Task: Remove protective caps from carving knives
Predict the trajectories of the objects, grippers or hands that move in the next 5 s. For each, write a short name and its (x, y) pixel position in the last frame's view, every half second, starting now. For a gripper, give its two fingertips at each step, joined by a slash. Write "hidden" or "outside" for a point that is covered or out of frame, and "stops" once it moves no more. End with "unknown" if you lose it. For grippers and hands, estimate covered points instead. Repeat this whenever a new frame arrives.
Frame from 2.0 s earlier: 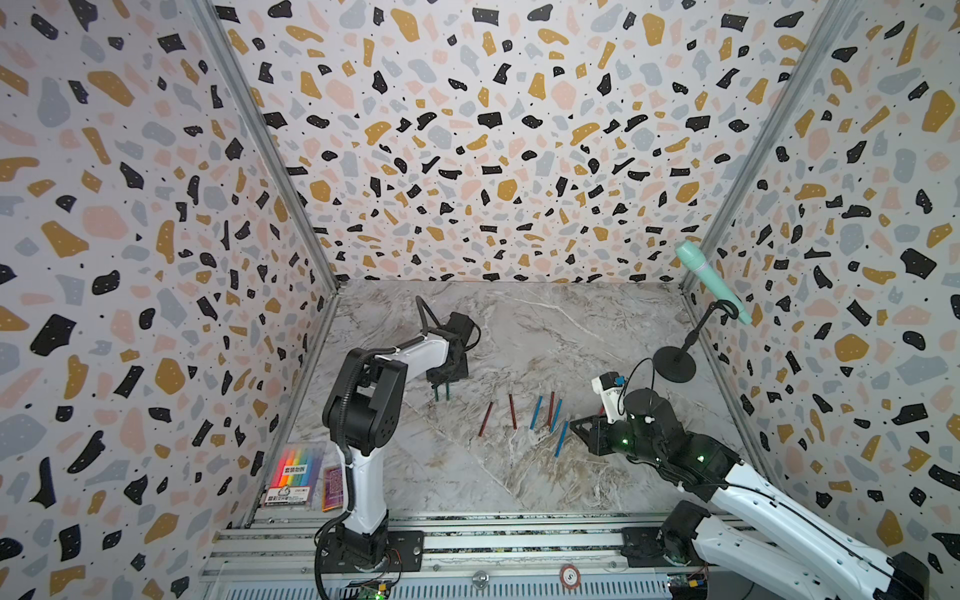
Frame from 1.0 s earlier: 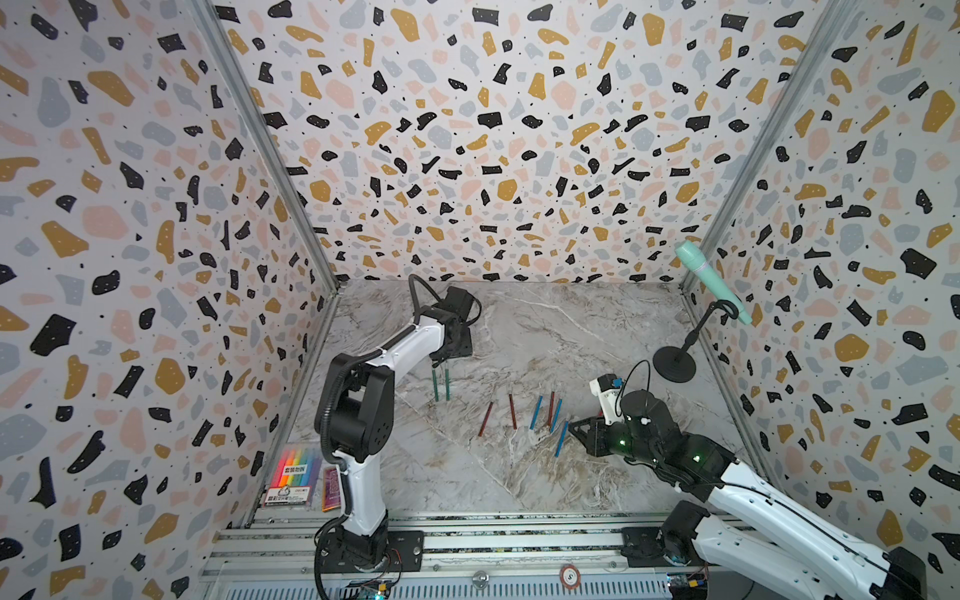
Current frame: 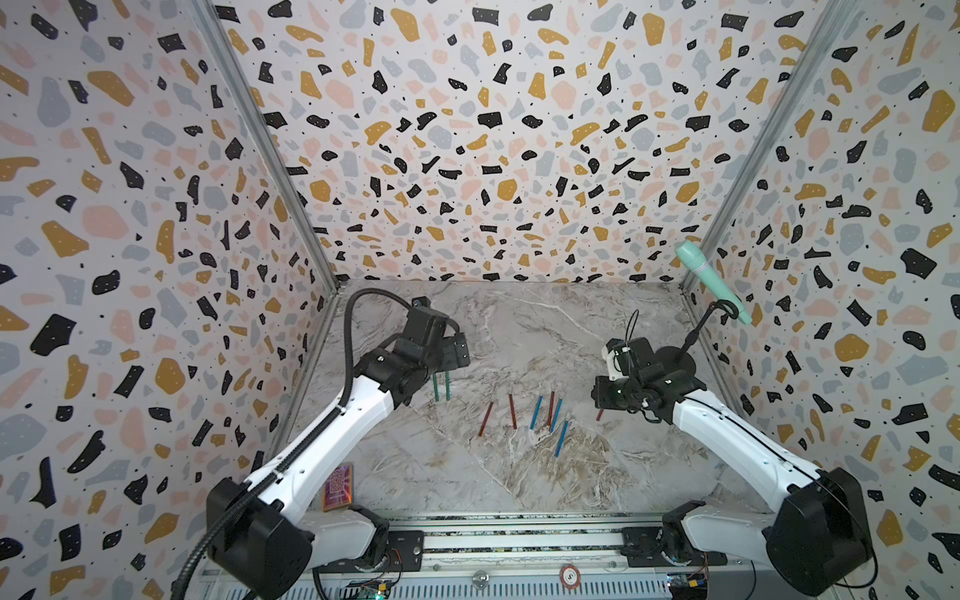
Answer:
robot's left gripper: (423, 351)/(464, 345) (393, 381)/(436, 376) (387, 379)/(430, 373) (387, 380)/(430, 374) (388, 380)/(431, 374) (388, 380)/(431, 375) (397, 384)/(439, 381) (436, 400)/(475, 407) (460, 413)/(495, 422) (470, 413)/(492, 419) (477, 413)/(492, 417)
robot's right gripper: (590, 392)/(594, 393) (579, 371)/(583, 371) (579, 367)/(583, 367) (578, 362)/(582, 362) (572, 361)/(582, 363) (572, 362)/(582, 363) (576, 335)/(589, 337) (576, 370)/(608, 371) (585, 405)/(620, 402) stops

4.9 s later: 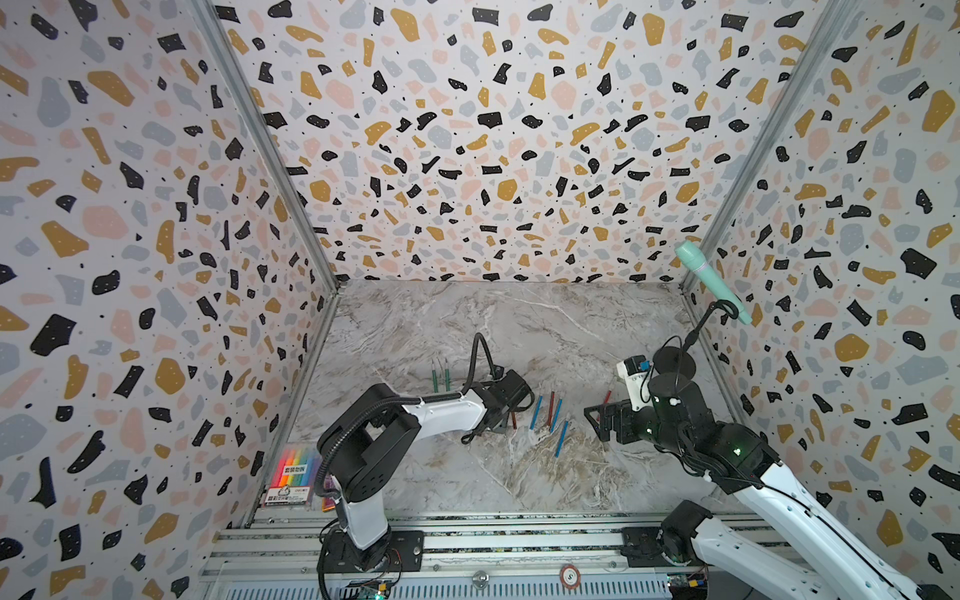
red carving knife: hidden hidden hidden hidden (486, 420) (480, 428) (473, 437) (482, 436) hidden hidden hidden
robot's left gripper: (476, 413)/(492, 417) (480, 413)/(492, 416) (483, 413)/(492, 415) (483, 414)/(492, 416) (484, 417)/(491, 419) (486, 418)/(489, 419) (479, 423)/(480, 424) (481, 429)/(482, 430) (503, 425)/(504, 425) (511, 426)/(512, 426) (516, 428)/(517, 428)
robot's right gripper: (584, 409)/(618, 404) (586, 408)/(620, 403) (586, 407)/(620, 403) (585, 408)/(620, 403) (586, 408)/(620, 403) (586, 408)/(620, 403) (585, 408)/(620, 403) (579, 409)/(613, 406) (550, 381)/(579, 383) (531, 379)/(553, 385) (522, 386)/(537, 393)

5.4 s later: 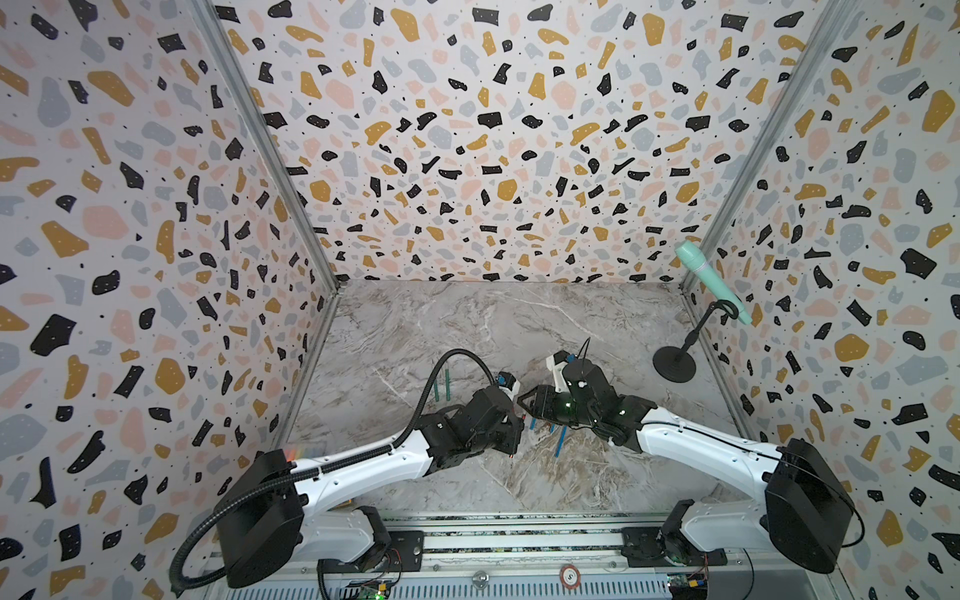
red carving knife: hidden hidden hidden hidden hidden (533, 423) hidden hidden hidden hidden (487, 405)
clear protective cap: (518, 390) (518, 390) (519, 392) (524, 397) (530, 402) (535, 401) (540, 387) (545, 370) (552, 356) (566, 352) hidden
robot's left gripper: (519, 426)/(521, 427) (520, 427)/(521, 427) (520, 429)/(521, 429) (524, 429)/(525, 429) (526, 428)/(527, 428) (530, 427)/(531, 427) (532, 424)/(533, 424) (535, 420)/(536, 421) (528, 447)/(529, 447) (515, 435)/(516, 435) (486, 392)/(487, 392)
robot's right gripper: (517, 398)/(527, 403) (520, 400)/(522, 402) (521, 401)/(524, 402) (526, 399)/(529, 400) (528, 397)/(531, 399) (532, 395)/(535, 396) (535, 391)/(538, 393) (538, 387)/(541, 388) (549, 353)/(550, 354) (570, 349)/(571, 350) (588, 368)/(590, 368)

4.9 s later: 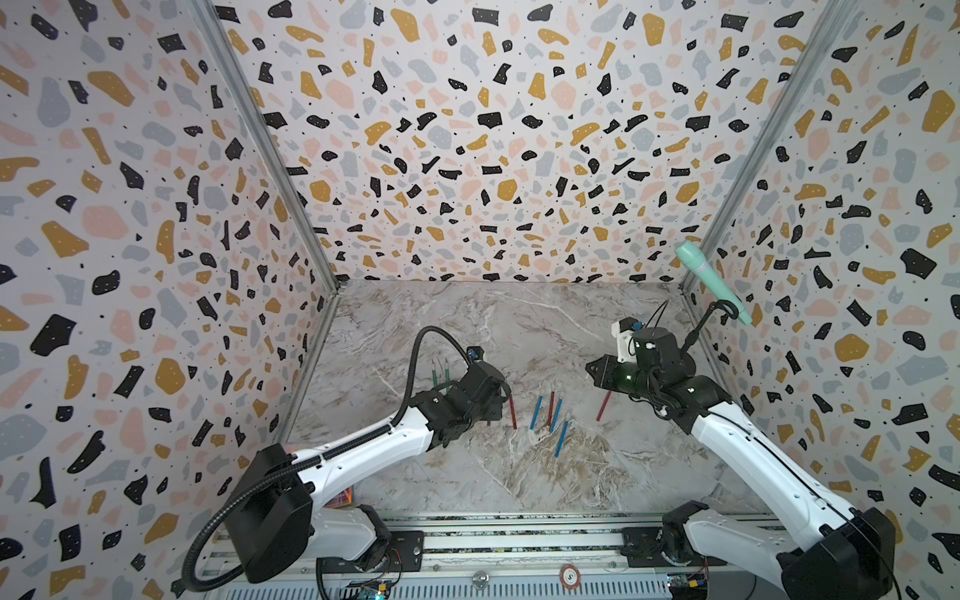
red carving knife: (490, 409) (473, 392) (466, 387) stops
robot's left gripper: (489, 396)/(490, 396) (466, 381)/(467, 381) (465, 378)/(466, 378) (460, 377)/(461, 377) (459, 378)/(460, 378) (459, 378)/(460, 378) (458, 378)/(462, 378) (454, 378)/(462, 377) (452, 377)/(464, 376) (456, 342)/(480, 338) (438, 335)/(479, 332)
robot's right gripper: (586, 365)/(588, 366) (599, 388)/(601, 388) (609, 400)/(612, 399) stops

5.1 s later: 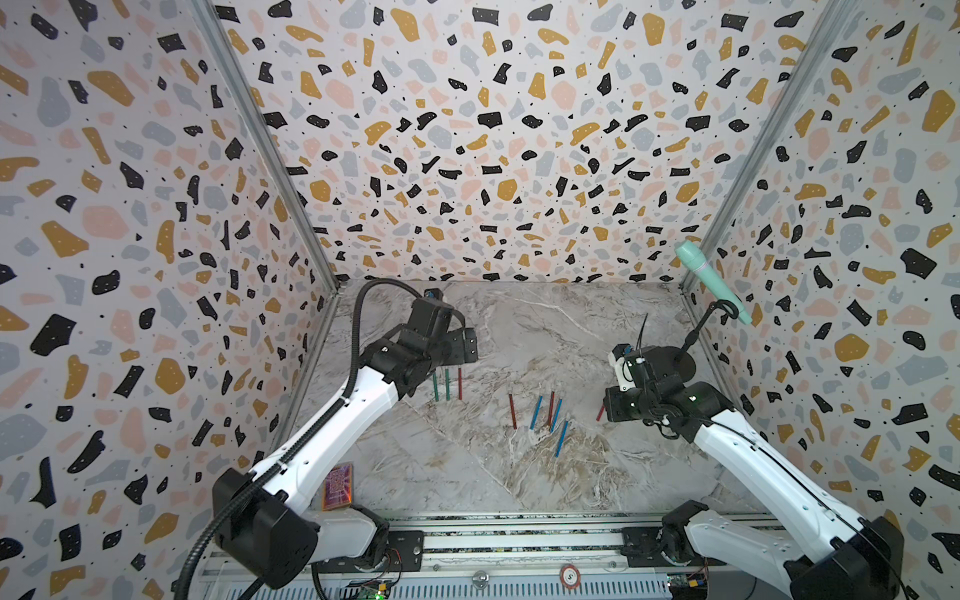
robot's left gripper: (433, 344)/(474, 340) (405, 380)/(447, 377) (398, 380)/(441, 377) (396, 379)/(439, 376) (397, 380)/(440, 377) (398, 380)/(441, 378) (398, 380)/(441, 378) (399, 381)/(442, 380) (403, 384)/(445, 384) (423, 401)/(463, 396) (466, 417)/(504, 402)
robot's right gripper: (602, 399)/(605, 399) (593, 377)/(596, 377) (593, 360)/(595, 360) (584, 356)/(586, 356) (582, 362)/(584, 362) (580, 363)/(586, 363) (580, 362)/(587, 361) (577, 353)/(588, 353) (568, 334)/(601, 332) (582, 380)/(623, 373) (594, 395)/(636, 390)

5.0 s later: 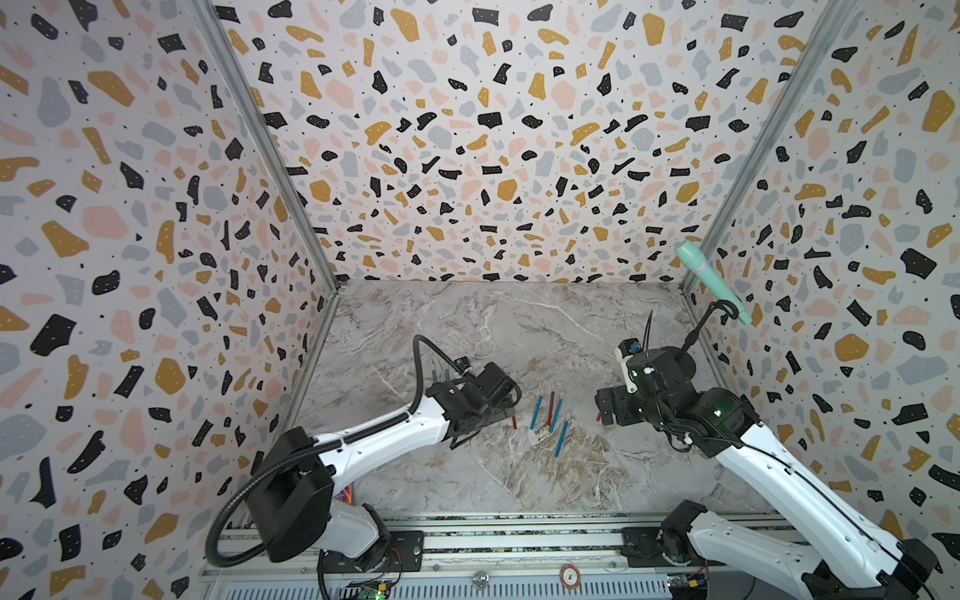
robot's left gripper: (466, 417)/(504, 402) (491, 423)/(526, 411) (500, 418)/(523, 411) (503, 414)/(518, 410) (506, 413)/(516, 411) (509, 412)/(515, 411) (513, 411)/(515, 410) (511, 410)/(513, 410) (507, 402)/(508, 402) (504, 413)/(505, 413) (508, 418)/(509, 418)
robot's right gripper: (594, 395)/(636, 390) (589, 409)/(628, 403) (587, 408)/(625, 403) (585, 410)/(622, 404) (584, 410)/(621, 403) (584, 410)/(621, 404) (583, 411)/(621, 404) (583, 411)/(621, 405) (583, 412)/(620, 405) (574, 401)/(610, 396) (557, 387)/(585, 386)

